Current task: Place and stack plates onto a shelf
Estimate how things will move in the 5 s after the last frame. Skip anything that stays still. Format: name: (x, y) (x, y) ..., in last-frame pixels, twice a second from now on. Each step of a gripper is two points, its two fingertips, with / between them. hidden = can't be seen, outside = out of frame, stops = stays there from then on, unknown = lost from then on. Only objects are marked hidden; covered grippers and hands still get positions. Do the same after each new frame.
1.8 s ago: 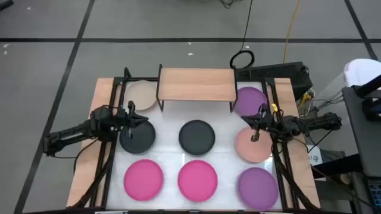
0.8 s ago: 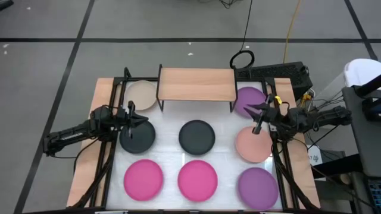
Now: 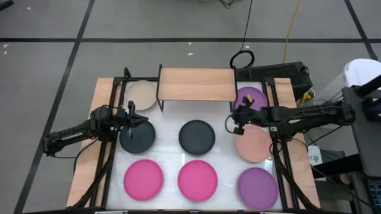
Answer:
purple plate: (250, 102) (250, 102) (250, 101) (250, 100) (250, 97) (248, 73) (220, 81) (217, 86) stops
robot's right gripper: (231, 114)/(232, 110) (242, 114)/(244, 110) (243, 115)/(245, 111) (244, 115)/(244, 115) (244, 107)/(244, 107) (244, 85)/(244, 85) (216, 97)/(216, 97) (215, 103)/(215, 103) (212, 104)/(212, 103) (213, 113)/(214, 109) (222, 131)/(221, 127)

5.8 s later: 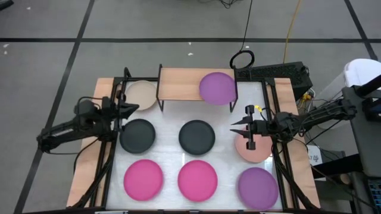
black plate: (138, 136) (138, 136) (138, 136) (138, 136) (139, 134) (141, 132) (157, 123) (189, 100) (209, 83) (217, 83) (217, 86)
robot's left gripper: (140, 106)/(140, 106) (158, 107)/(158, 108) (155, 126)/(155, 128) (152, 131)/(154, 137) (150, 137)/(154, 142) (150, 140)/(150, 141) (158, 145)/(159, 146) (184, 117)/(184, 117) (202, 98)/(202, 99) (206, 96)/(206, 97) (208, 88)/(207, 96)

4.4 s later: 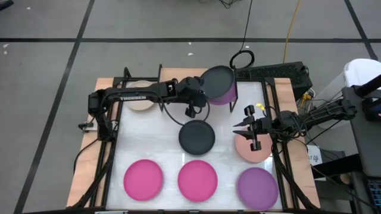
robot's left gripper: (206, 97)/(206, 98) (208, 90)/(208, 97) (195, 83)/(195, 92) (176, 97)/(177, 105) (173, 108)/(174, 116) (172, 107)/(174, 115) (172, 105)/(174, 112) (173, 106)/(175, 113) (173, 108)/(175, 116) stops
robot's right gripper: (233, 131)/(233, 127) (233, 131)/(233, 127) (231, 133)/(230, 129) (231, 134)/(230, 130) (229, 126)/(229, 123) (231, 121)/(231, 118) (232, 116)/(233, 112) (233, 131)/(233, 128) (239, 132)/(240, 129) (244, 131)/(245, 127) (245, 136)/(248, 130)

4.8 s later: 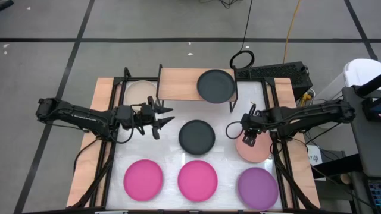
peach plate: (254, 144) (254, 144) (253, 143) (242, 142) (233, 143) (229, 139) (218, 119) (209, 90) (212, 81) (214, 84) (215, 87)
robot's left gripper: (173, 110)/(175, 117) (173, 109)/(175, 117) (173, 109)/(175, 117) (173, 109)/(175, 117) (173, 109)/(175, 117) (173, 110)/(175, 117) (173, 109)/(175, 117) (173, 109)/(175, 117) (173, 110)/(175, 118) (173, 110)/(175, 117) (167, 106)/(170, 112)
robot's right gripper: (246, 134)/(248, 128) (245, 133)/(248, 127) (243, 128)/(247, 123) (244, 130)/(247, 126) (243, 128)/(243, 128) (243, 127)/(243, 127) (228, 103)/(228, 103) (222, 75)/(222, 75) (226, 69)/(226, 69) (228, 72)/(230, 70) (231, 81)/(233, 76)

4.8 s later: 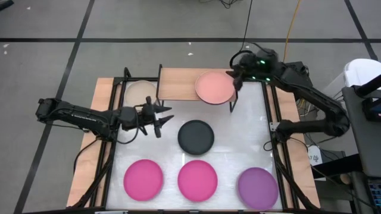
beige plate: (141, 95) (141, 95) (141, 95) (141, 96) (142, 98) (142, 99) (141, 96) (136, 82) (160, 62) (199, 67) (219, 78)
robot's left gripper: (172, 108)/(174, 115) (156, 105)/(161, 110) (146, 102)/(149, 107) (143, 102)/(147, 107) (145, 104)/(148, 109) (147, 106)/(150, 111) (144, 110)/(146, 113) (146, 100)/(146, 101) (167, 80)/(167, 80) (200, 88)/(200, 88) (212, 97)/(212, 97)
robot's right gripper: (227, 72)/(230, 68) (237, 97)/(238, 91) (230, 111)/(230, 104) (229, 109)/(229, 102) (229, 109)/(229, 102) (229, 109)/(229, 102) (229, 110)/(229, 103) (229, 110)/(229, 103) (225, 116)/(225, 110) (232, 120)/(231, 113) (243, 118)/(242, 111)

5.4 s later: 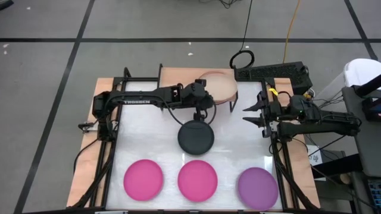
purple plate: (258, 188) (258, 188) (258, 188) (258, 188) (258, 188) (258, 188) (257, 188) (249, 172) (233, 134) (216, 97) (211, 77)
robot's left gripper: (212, 97)/(211, 101) (204, 84)/(206, 93) (183, 105)/(185, 115) (176, 114)/(180, 123) (173, 113)/(177, 123) (174, 114)/(177, 123) (174, 114)/(177, 124) (174, 112)/(177, 121) (174, 110)/(178, 119) (173, 106)/(178, 115) (173, 107)/(178, 115)
robot's right gripper: (243, 117)/(242, 111) (243, 118)/(242, 111) (241, 119)/(240, 112) (228, 127)/(227, 121) (244, 151)/(243, 147) (245, 172)/(243, 166) (246, 173)/(244, 168) (246, 168)/(246, 167) (231, 124)/(231, 123) (229, 75)/(229, 75) (225, 66)/(225, 66)

